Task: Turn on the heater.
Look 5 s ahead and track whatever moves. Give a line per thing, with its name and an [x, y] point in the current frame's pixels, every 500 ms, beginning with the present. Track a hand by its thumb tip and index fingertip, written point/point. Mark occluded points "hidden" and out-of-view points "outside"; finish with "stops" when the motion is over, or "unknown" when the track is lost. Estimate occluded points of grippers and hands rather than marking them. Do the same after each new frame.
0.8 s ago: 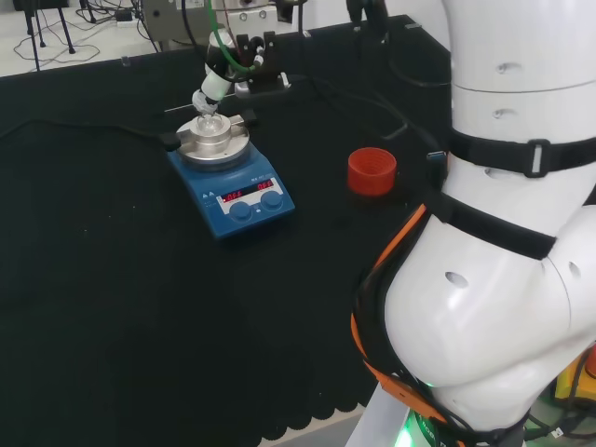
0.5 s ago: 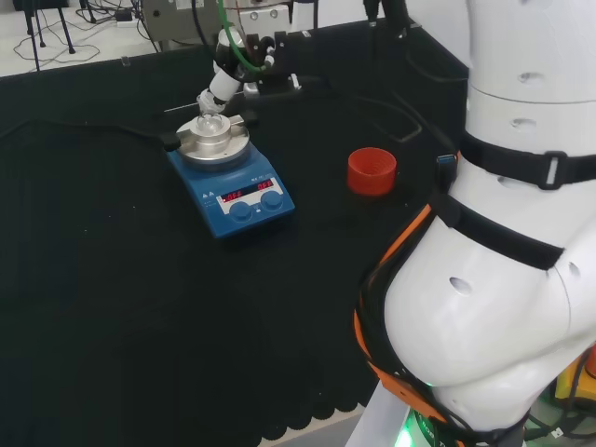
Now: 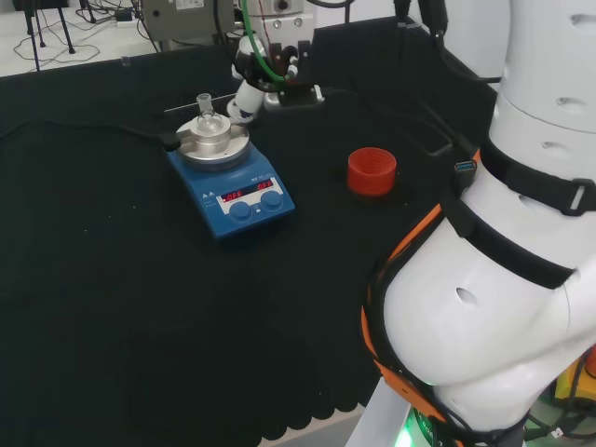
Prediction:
five-fingered robot hand: [239, 86]/[237, 115] [258, 111]/[266, 146] [259, 115]/[269, 149] [254, 130]/[267, 160] [250, 154]/[268, 179] [250, 172]/[272, 193] [246, 182]/[270, 200] [237, 192]/[264, 209] [235, 197]/[262, 212] [237, 201]/[264, 214] [241, 203]/[268, 216]

